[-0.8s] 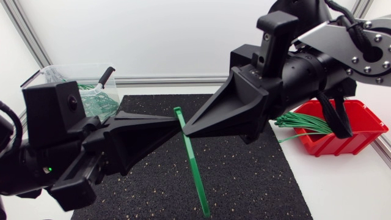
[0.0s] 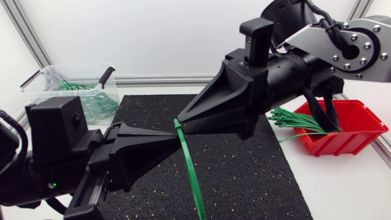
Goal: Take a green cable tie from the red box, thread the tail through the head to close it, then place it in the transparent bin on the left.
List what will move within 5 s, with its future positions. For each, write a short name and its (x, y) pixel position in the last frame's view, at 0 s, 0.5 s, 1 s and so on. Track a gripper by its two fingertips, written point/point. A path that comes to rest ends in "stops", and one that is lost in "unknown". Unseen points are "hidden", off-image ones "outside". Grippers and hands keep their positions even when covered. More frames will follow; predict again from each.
green cable tie: (191, 173) (190, 180) (192, 182) (197, 183) (203, 184) (210, 185) (173, 153) (135, 121) (99, 86) (65, 45) (73, 94)
robot's left gripper: (187, 142)/(187, 143) (188, 154)/(188, 155) (190, 157)/(190, 158) (193, 158)/(194, 158) (198, 163)/(198, 163) (207, 168)/(207, 169) (188, 149)/(188, 149) (131, 109)/(131, 109) (89, 78)/(90, 78) (51, 38)/(52, 38) (52, 64)/(77, 61)
robot's right gripper: (175, 120)/(180, 132) (184, 100)/(191, 127) (178, 117)/(184, 133) (179, 135)/(184, 146) (185, 143)/(186, 145) (190, 141)/(190, 141) (192, 143)/(195, 145) (196, 138)/(213, 136) (209, 129)/(230, 121) (216, 126)/(237, 117) (227, 124)/(251, 113)

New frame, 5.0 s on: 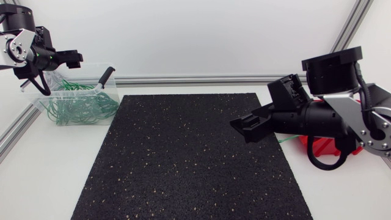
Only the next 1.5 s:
robot's left gripper: (52, 64)/(77, 61) (40, 80)/(73, 77) (44, 107)/(79, 105) (40, 122)/(76, 120)
robot's right gripper: (227, 124)/(251, 113) (269, 115)/(296, 106) (297, 123)/(330, 116) (303, 127)/(338, 122)

